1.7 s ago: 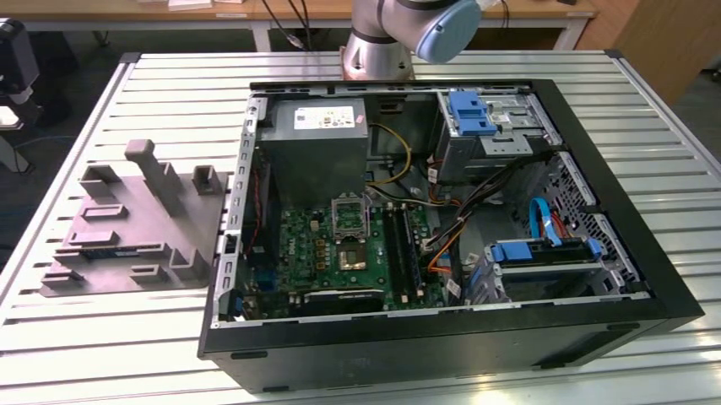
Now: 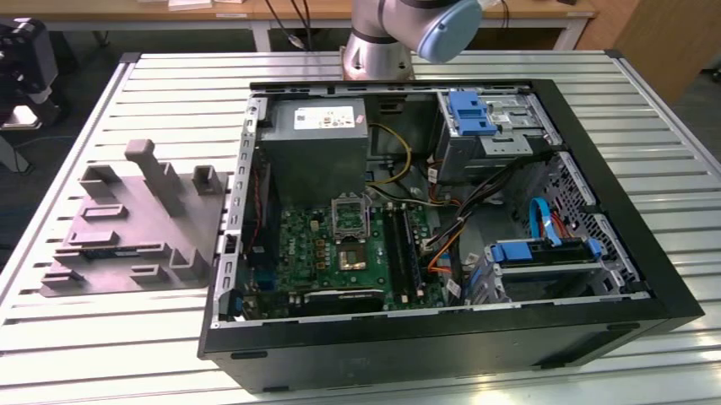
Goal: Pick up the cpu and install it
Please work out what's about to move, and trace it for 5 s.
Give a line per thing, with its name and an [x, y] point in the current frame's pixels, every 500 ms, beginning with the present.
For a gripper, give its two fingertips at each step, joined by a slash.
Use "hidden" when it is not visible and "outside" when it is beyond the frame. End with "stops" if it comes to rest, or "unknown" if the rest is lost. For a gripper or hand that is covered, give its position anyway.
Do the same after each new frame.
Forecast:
square silver CPU: [19, 117] [26, 117] [33, 117] [39, 117] [43, 117] [47, 116] [51, 116] [55, 116] [58, 116] [61, 116] [64, 116]
gripper: [53, 127]/[16, 128] [62, 127]/[25, 128] [67, 126]/[30, 128] [71, 126]/[35, 127] [76, 126]/[39, 127] [80, 126]/[43, 127] [83, 126]/[47, 127] [87, 126]/[50, 127] [89, 125]/[52, 127] [92, 125]/[55, 126] [95, 125]/[58, 126]

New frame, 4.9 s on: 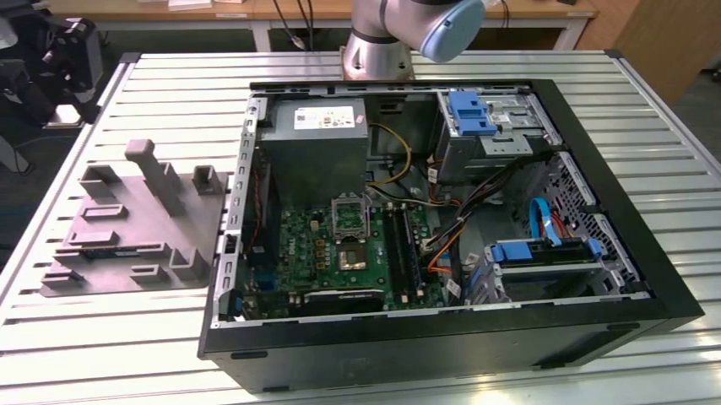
square silver CPU: [63, 116] [66, 116] [69, 116] [73, 116] [76, 116] [79, 116] [83, 116] [86, 116] [89, 116] stops
gripper: [94, 125]/[58, 126] [98, 125]/[61, 126] [101, 125]/[64, 126] [104, 125]/[67, 126] [107, 125]/[70, 126] [110, 124]/[74, 126] [114, 124]/[77, 125] [117, 124]/[81, 125] [120, 124]/[84, 125] stops

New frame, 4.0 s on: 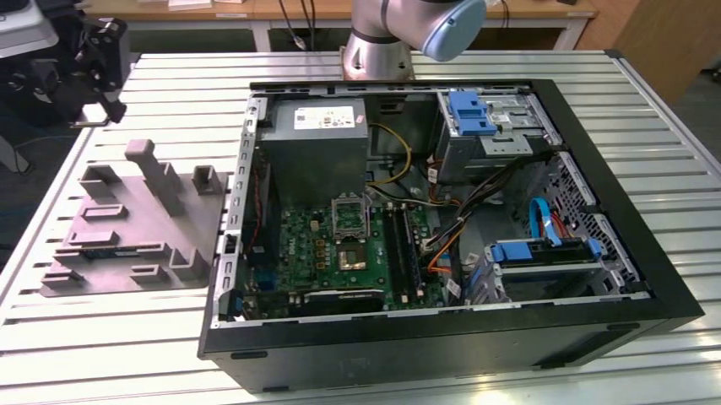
square silver CPU: [89, 116] [92, 115] [94, 115] [97, 115] [100, 115] [105, 115] [110, 115] [114, 115] [117, 115] [121, 115] [126, 115]
gripper: [120, 124]/[84, 125] [123, 124]/[86, 125] [125, 124]/[89, 125] [127, 124]/[91, 125] [131, 124]/[94, 125] [134, 123]/[98, 124] [138, 123]/[102, 124] [142, 123]/[106, 124] [146, 123]/[110, 124] [149, 123]/[113, 124] [153, 123]/[117, 124]

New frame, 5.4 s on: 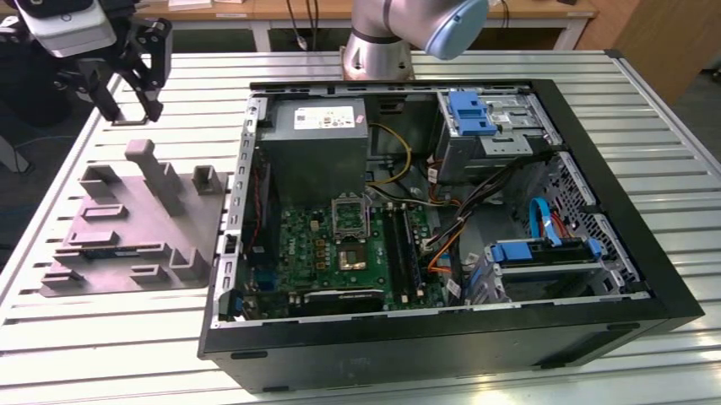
square silver CPU: [130, 115] [137, 114] [140, 114] [141, 114] [142, 114] [143, 114] [144, 114] [146, 114] stops
gripper: [157, 122]/[121, 123] [165, 122]/[129, 123] [166, 122]/[130, 123] [167, 122]/[131, 123] [168, 122]/[132, 123] [169, 122]/[133, 123] [170, 122]/[134, 123] stops

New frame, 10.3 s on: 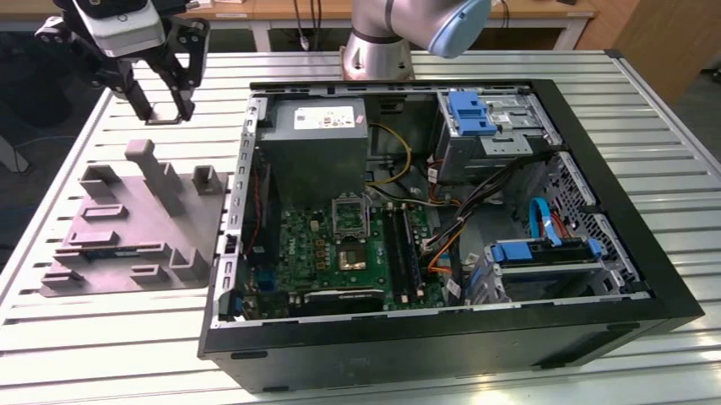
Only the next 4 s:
square silver CPU: [163, 114] [165, 114] [166, 114] [168, 114] [170, 114] [172, 114] [175, 114] stops
gripper: [189, 121]/[153, 122] [190, 121]/[155, 122] [192, 121]/[156, 122] [193, 121]/[157, 122] [195, 121]/[159, 122] [197, 121]/[162, 122] [200, 121]/[165, 122] stops

